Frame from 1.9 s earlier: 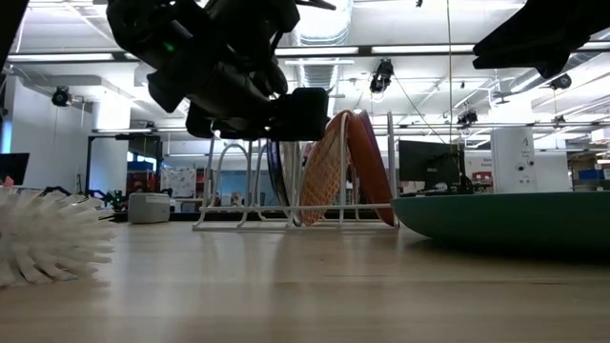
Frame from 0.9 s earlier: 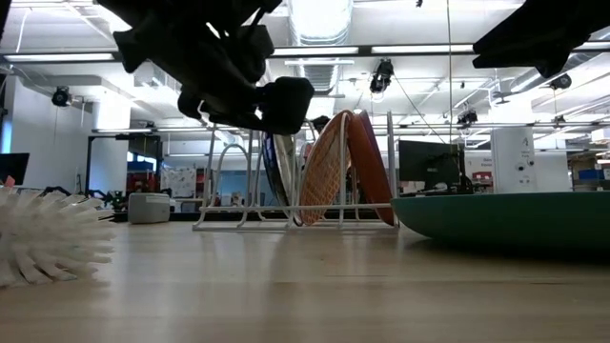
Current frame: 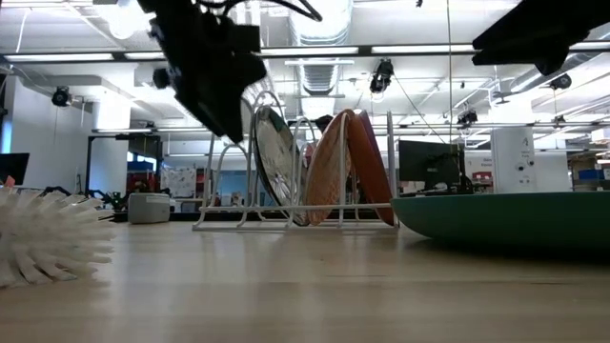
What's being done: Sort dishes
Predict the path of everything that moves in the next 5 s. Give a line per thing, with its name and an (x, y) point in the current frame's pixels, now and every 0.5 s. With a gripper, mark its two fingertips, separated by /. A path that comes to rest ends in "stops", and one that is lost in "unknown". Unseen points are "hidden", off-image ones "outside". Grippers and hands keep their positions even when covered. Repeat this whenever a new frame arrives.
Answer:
robot's left gripper: (223, 137)/(238, 143) (217, 69)/(231, 81) (187, 54)/(191, 56) (152, 82)/(152, 82) (156, 60)/(156, 60) (158, 51)/(158, 51) (159, 55)/(159, 55) stops
robot's right gripper: (473, 47)/(473, 61) (437, 45)/(438, 51) (405, 55)/(405, 55) (372, 91)/(372, 91) (368, 112)/(368, 112) (371, 120)/(371, 120) (364, 126)/(364, 126) (357, 121)/(357, 121) (364, 120)/(364, 120) (364, 122)/(364, 122) (356, 124)/(356, 124)

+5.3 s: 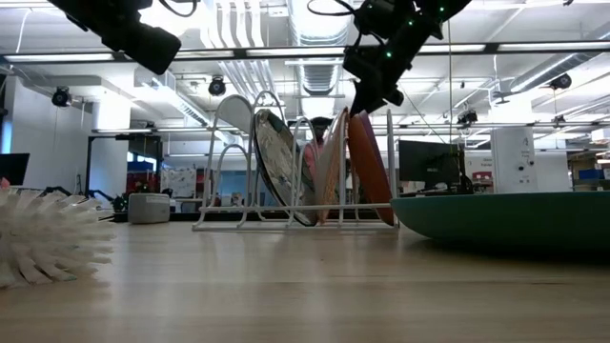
large green plate: (539, 220) (539, 220) (539, 220) (539, 220) (539, 220) (539, 220) (539, 220) (539, 220) (537, 220) (535, 219) (482, 141)
robot's left gripper: (160, 58)/(160, 58) (160, 58)/(160, 58) (160, 58)/(160, 58) (160, 58)/(160, 58) (160, 58)/(160, 58) (190, 76)/(190, 76) outside outside outside outside outside
robot's right gripper: (350, 120)/(350, 120) (344, 116)/(344, 116) (337, 110)/(337, 110) (336, 108)/(336, 108) (358, 92)/(358, 92) (415, 83)/(415, 83) (502, 134)/(502, 134) (552, 174)/(552, 175) (570, 198)/(573, 200) (551, 214)/(553, 217) (490, 146)/(489, 146)

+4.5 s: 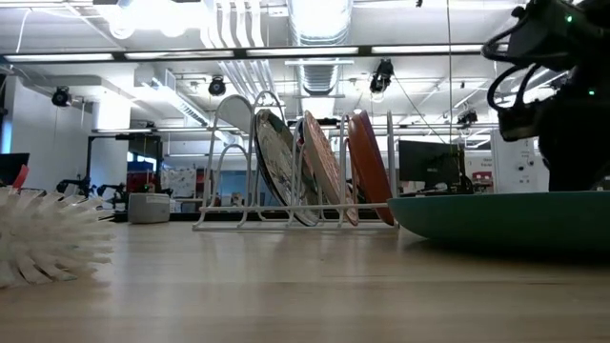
large green plate: (535, 219) (482, 141) (428, 62) (378, 17) (338, 21) (308, 22) (289, 14) (270, 6) (252, 2) (238, 1) (231, 1)
robot's right gripper: (551, 214)/(553, 217) (490, 146)/(489, 146) outside outside outside outside outside outside outside outside outside

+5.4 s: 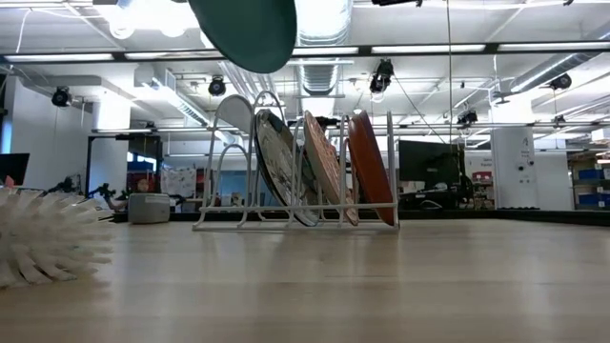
orange patterned plate: (330, 168) (330, 168) (330, 168) (330, 168) (331, 168) (337, 168) (343, 168) stops
large green plate: (238, 3) (246, 19) (246, 27) (245, 34) (246, 42) (253, 51) (259, 58) (256, 98) (245, 127) (242, 128) (267, 152)
white wire dish rack: (297, 170) (297, 170) (297, 170) (297, 170) (298, 169) (303, 169) (308, 168) stops
red-brown plate: (371, 170) (371, 170) (371, 170) (371, 170) (372, 169) (377, 169) (382, 168) stops
purple plate: (376, 167) (376, 167) (376, 167) (376, 167) (377, 167) (383, 166) (390, 165) stops
robot's left gripper: outside (217, 12)/(220, 11) (221, 20)/(224, 20) (218, 29)/(222, 29) (218, 35)/(222, 35) (226, 45)/(230, 45) (233, 57)/(237, 57) (231, 61)/(242, 61) (231, 61)/(242, 61) (226, 56)/(252, 56) (231, 11)/(260, 16)
robot's right gripper: (375, 2)/(381, 3) (378, 13)/(384, 14) (379, 15)/(385, 16) (380, 17)/(385, 18) (380, 18)/(386, 19) (380, 18)/(386, 19) (381, 23)/(386, 24) (381, 25)/(387, 26) stops

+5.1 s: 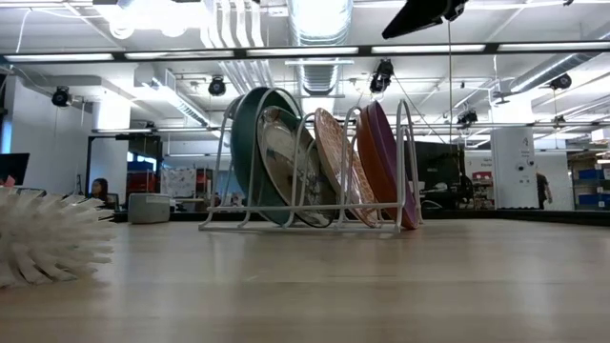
large green plate: (272, 156) (272, 156) (272, 156) (268, 157) (267, 157) (267, 157) (265, 157) (260, 157) stops
robot's left gripper: outside/(260, 3) outside outside outside outside outside outside outside outside outside outside
robot's right gripper: (385, 35)/(391, 35) (439, 42)/(440, 45) (427, 101)/(427, 101) (408, 131)/(408, 131) (393, 134)/(393, 134) (401, 97)/(401, 97) (397, 135)/(397, 135) (382, 142)/(382, 142) (405, 138)/(405, 138) (412, 65)/(412, 65) outside

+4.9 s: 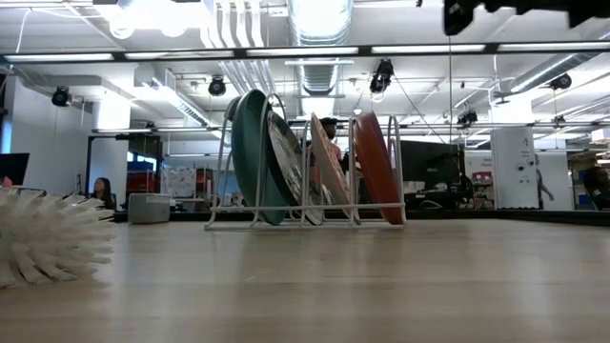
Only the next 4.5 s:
robot's left gripper: outside (207, 6)/outside (195, 15)/(192, 7) (195, 44)/(200, 41) (126, 106)/(134, 110) (131, 138)/(132, 138) (132, 143)/(133, 143) stops
robot's right gripper: outside outside outside (504, 33)/(504, 33) (503, 42)/(503, 42) (497, 64)/(497, 64) (495, 71)/(495, 71) stops

